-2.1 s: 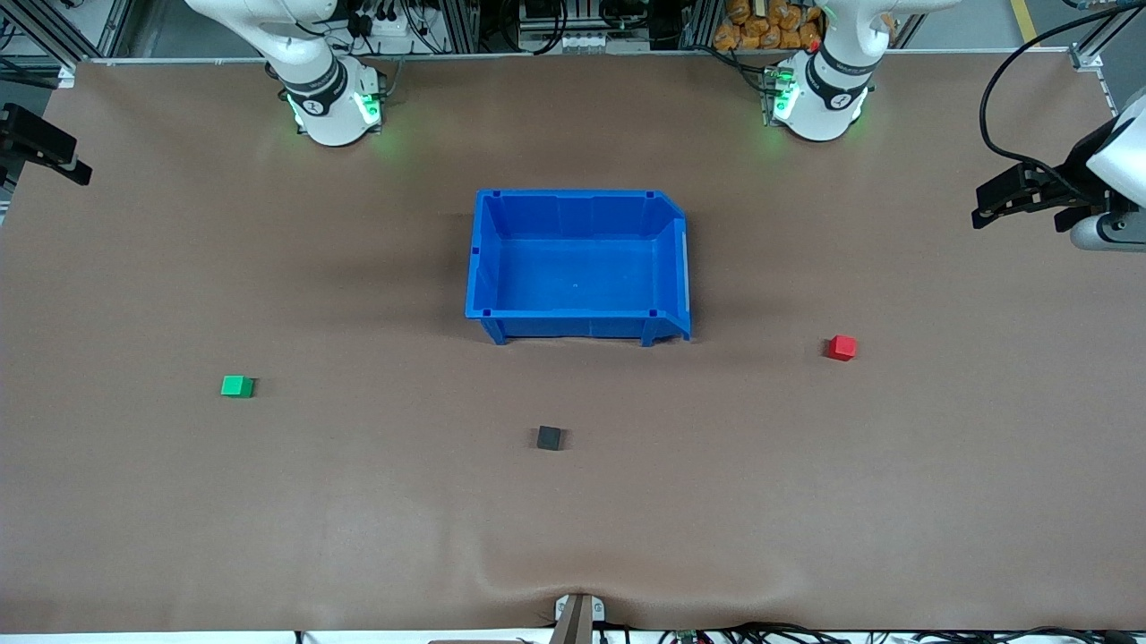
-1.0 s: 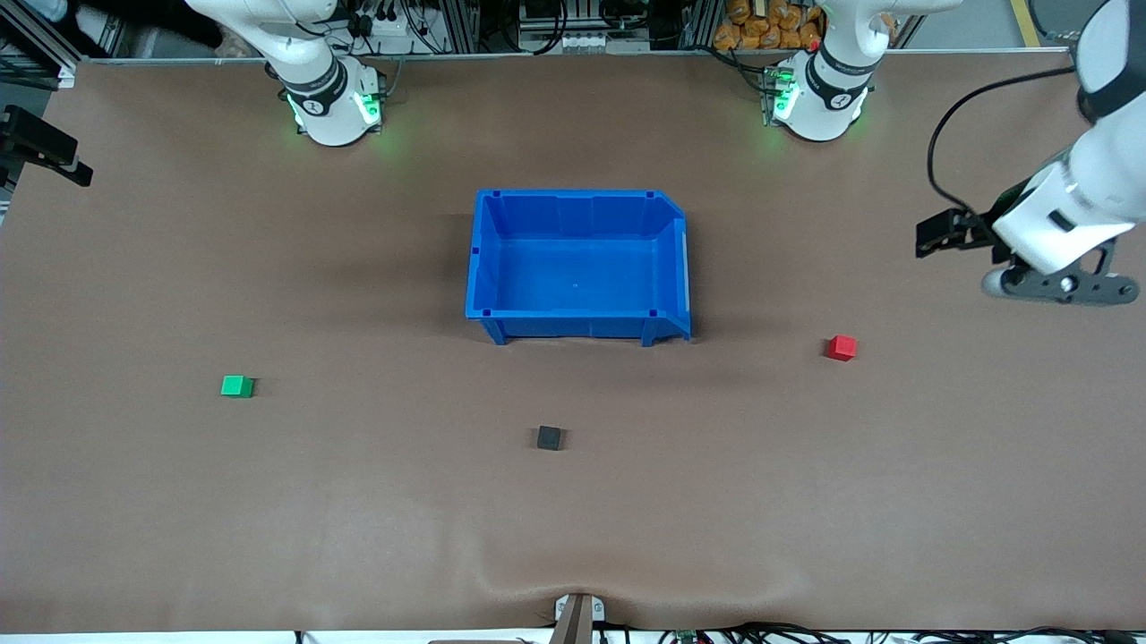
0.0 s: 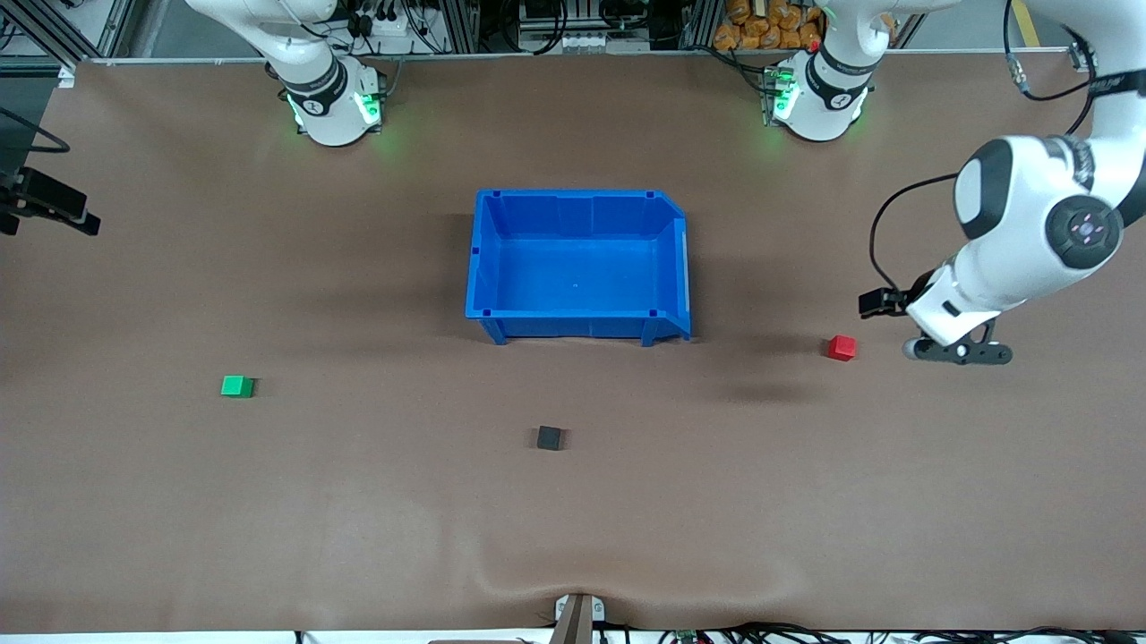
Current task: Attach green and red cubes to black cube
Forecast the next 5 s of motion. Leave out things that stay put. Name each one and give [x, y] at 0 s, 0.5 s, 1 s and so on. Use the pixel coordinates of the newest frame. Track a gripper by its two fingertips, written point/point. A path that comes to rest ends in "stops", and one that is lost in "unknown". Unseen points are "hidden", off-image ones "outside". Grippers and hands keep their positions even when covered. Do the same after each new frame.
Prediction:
green cube: [236, 386] [236, 386] [236, 386] [236, 386] [236, 386] [236, 386] [236, 390] [235, 394] [222, 411] [247, 419] [298, 423]
red cube: [842, 347] [842, 347] [842, 347] hidden [842, 347] [847, 361] [809, 389] [759, 420] [683, 433] [627, 435] [607, 435]
robot's left gripper: [867, 319]/[923, 323] [839, 345]/[891, 352] [824, 355]/[872, 362] [818, 355]/[865, 362] [825, 356]/[848, 360] [834, 371]/[854, 372] [833, 400]/[853, 395] [766, 436]/[780, 421] [690, 445]/[694, 424] [631, 447]/[630, 426] [604, 445]/[605, 426]
robot's right gripper: [20, 229]/[95, 229] [34, 282]/[100, 286] [81, 328]/[138, 335] [146, 372]/[196, 377] [160, 386]/[208, 392] [186, 383]/[230, 389] [217, 387]/[246, 391] [230, 399]/[249, 400] [208, 425]/[227, 429] [240, 420]/[254, 431] [264, 422]/[272, 441]

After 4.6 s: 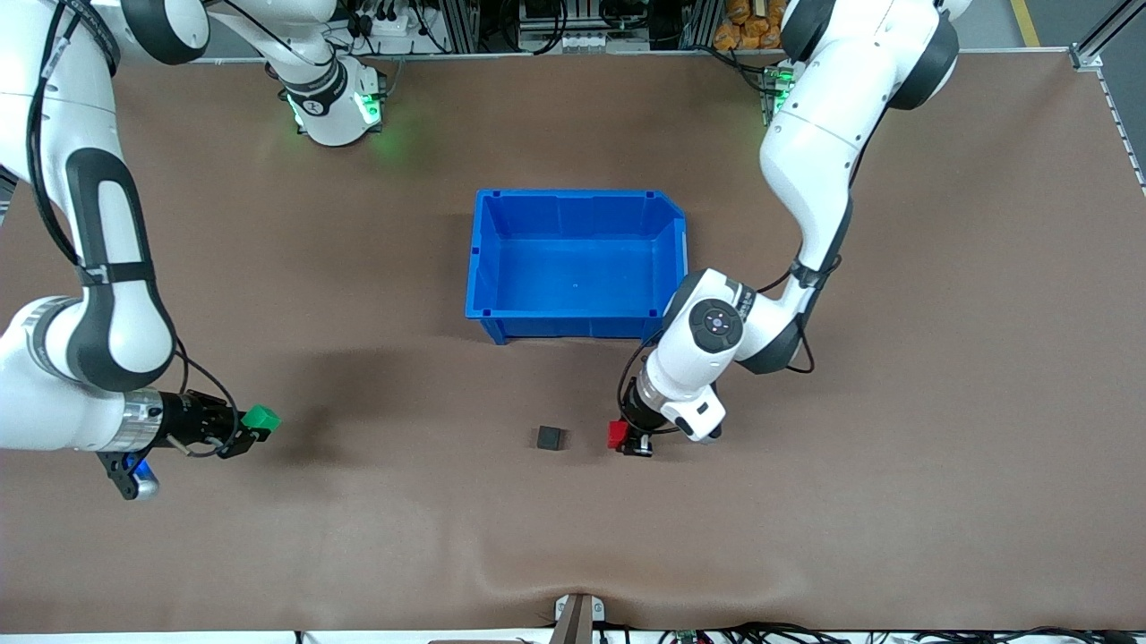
green cube: [260, 420] [312, 424] [364, 428] [418, 431] [467, 432] [501, 431] [519, 430] [529, 431] [532, 433] [537, 419] [537, 419]
red cube: [618, 435] [603, 435] [589, 435] [580, 435] [576, 436] [572, 437] [570, 440] [570, 441] [573, 437] stops
robot's left gripper: [624, 446]/[624, 426] [599, 444]/[600, 425] [589, 446]/[590, 428] [580, 448]/[582, 430] [578, 450]/[579, 432] [574, 451]/[576, 434] [572, 459]/[575, 431] [571, 470]/[575, 429] [621, 484]/[629, 437] [713, 501]/[724, 452] [811, 451]/[833, 406]
robot's right gripper: [253, 420]/[265, 434] [283, 424]/[289, 445] [356, 426]/[359, 448] [416, 426]/[418, 447] [464, 424]/[463, 445] [496, 423]/[495, 443] [521, 420]/[518, 440] [529, 423]/[525, 443] [528, 411]/[528, 451] [508, 406]/[528, 444] [453, 412]/[474, 457]

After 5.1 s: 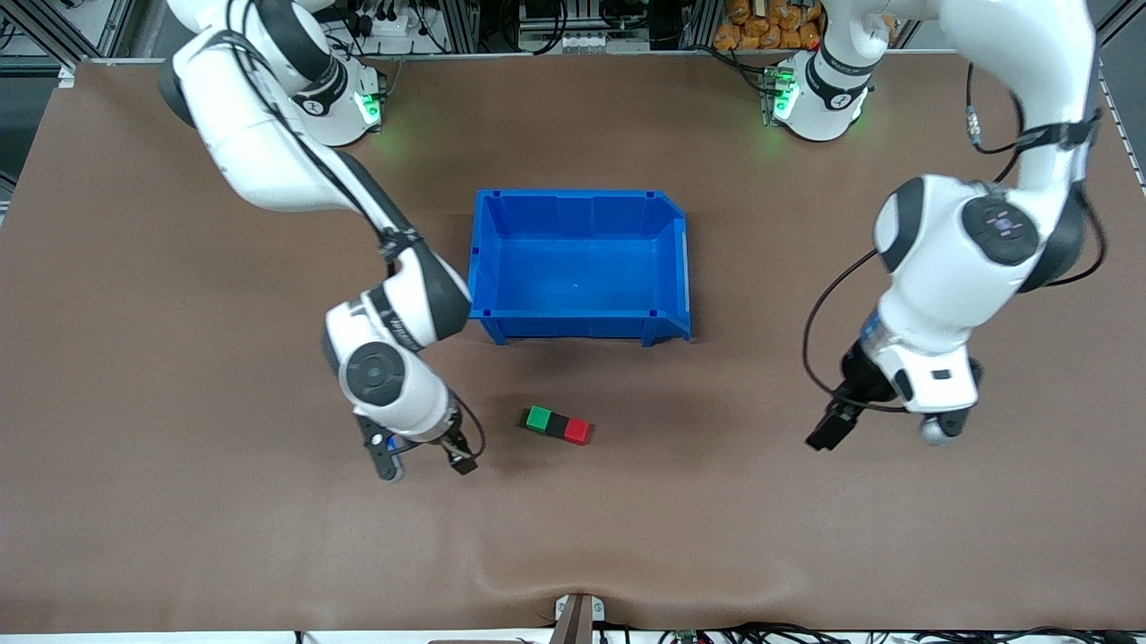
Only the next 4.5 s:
robot's left gripper: [821, 445]/[845, 401] [870, 389]/[907, 351] [888, 298]/[947, 281] [911, 250]/[983, 251] [949, 215]/[1029, 219] [943, 222]/[1021, 227] [965, 228]/[1041, 229] stops
robot's right gripper: [445, 412]/[467, 458] [362, 410]/[398, 449] [288, 397]/[337, 426] [207, 374]/[268, 393] [126, 339]/[198, 345] [110, 308]/[186, 313] [59, 303]/[137, 303] outside/[59, 258] outside/[39, 218] [5, 210]/[86, 201]

